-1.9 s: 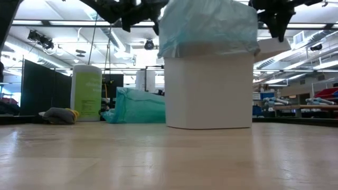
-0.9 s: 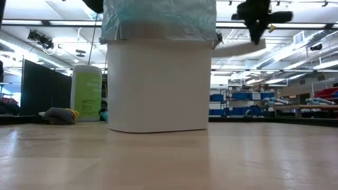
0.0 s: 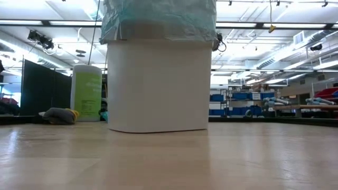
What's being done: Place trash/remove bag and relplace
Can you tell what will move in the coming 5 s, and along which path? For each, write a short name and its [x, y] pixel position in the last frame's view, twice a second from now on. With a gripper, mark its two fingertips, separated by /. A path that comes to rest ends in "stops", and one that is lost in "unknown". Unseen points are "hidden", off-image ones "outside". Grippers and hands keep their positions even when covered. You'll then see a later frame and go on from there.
robot's left gripper: outside outside outside outside outside outside outside outside outside [123, 15]/[123, 14] [120, 17]/[121, 17]
robot's right gripper: outside outside outside outside outside outside [198, 2]/[197, 1] [196, 10]/[195, 9] [196, 7]/[195, 7] [197, 6]/[196, 5] [193, 4]/[189, 1]

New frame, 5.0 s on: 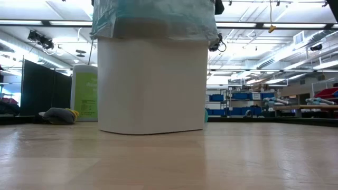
robot's left gripper: [120, 17]/[121, 17] [120, 17]/[121, 17] [136, 5]/[136, 5] outside outside outside outside outside outside [88, 4]/[88, 4] [84, 17]/[84, 16]
robot's right gripper: [193, 4]/[189, 1] outside outside outside outside outside outside outside outside outside outside

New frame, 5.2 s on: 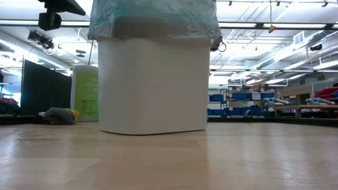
robot's left gripper: [85, 16]/[85, 16] [84, 15]/[84, 14] [85, 15]/[85, 14] [89, 10]/[89, 10] [91, 8]/[91, 8] [91, 9]/[91, 8] [91, 9]/[91, 8] [93, 5]/[93, 5] [93, 6]/[93, 6] [93, 7]/[93, 7] [98, 8]/[98, 8]
robot's right gripper: outside outside outside/[184, 4] outside/[182, 6] [174, 0]/[178, 6] [176, 0]/[178, 4] outside/[178, 3] outside outside outside outside

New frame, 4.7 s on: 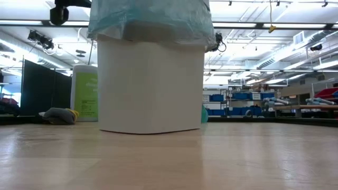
robot's left gripper: [94, 9]/[94, 8] [101, 8]/[101, 8] [102, 7]/[102, 7] [102, 6]/[102, 6] [104, 2]/[104, 2] outside outside outside outside outside outside
robot's right gripper: outside outside outside/[173, 3] [175, 5]/[179, 11] [173, 9]/[177, 14] [175, 12]/[176, 12] [170, 8]/[173, 13] [171, 11]/[178, 19] [177, 14]/[185, 22] [179, 14]/[186, 21] [184, 18]/[184, 18]

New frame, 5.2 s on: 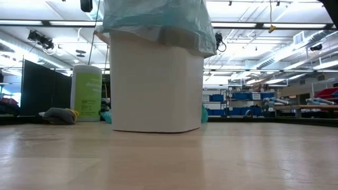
white trash bin: [156, 58] [156, 58] [158, 58] [161, 58] [179, 53] [180, 53] [183, 55] [188, 58] [190, 61] [191, 63] [192, 64]
light blue bin liner: [156, 17] [156, 17] [159, 19] [162, 19] [180, 10] [180, 8] [182, 12] [188, 19] [190, 26] [191, 32] [192, 34]
robot's left gripper: outside outside outside outside outside outside outside outside [140, 11]/[140, 11] [147, 26]/[147, 26] [155, 32]/[155, 32]
robot's right gripper: [186, 21]/[186, 21] [179, 16]/[185, 23] [186, 22]/[194, 28] [194, 21]/[202, 27] [199, 25]/[200, 26] [193, 25]/[194, 26] [191, 15]/[192, 15] [190, 12]/[191, 13] [191, 13]/[192, 14] [196, 24]/[197, 24] [196, 25]/[197, 26]

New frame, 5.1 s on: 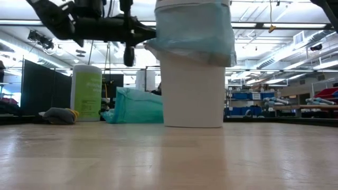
white trash bin: [193, 64] [194, 67] [196, 68] [202, 68] [204, 68] [203, 68] [202, 68] [202, 68] [201, 67] [199, 65] [198, 65]
white bin lid ring: [192, 3] [195, 9] [198, 14] [201, 13] [203, 12] [203, 12] [202, 12] [202, 12] [200, 12] [197, 12] [195, 13]
light blue bin liner: [193, 34] [194, 39] [195, 43] [199, 42] [201, 41] [201, 41] [200, 41] [200, 41] [198, 40] [196, 40] [194, 40]
robot's left gripper: [160, 33]/[160, 33] [166, 30]/[166, 29] outside outside outside outside/[181, 2] outside/[180, 5] outside outside [186, 4]/[184, 11] [184, 4]/[181, 10]
robot's right gripper: [194, 25]/[194, 25] [187, 19]/[188, 20] [200, 32]/[200, 32] [199, 39]/[199, 39] [196, 37]/[197, 38] [195, 37]/[196, 38] [195, 37]/[195, 38] [195, 38]/[195, 38] [193, 39]/[194, 40] stops

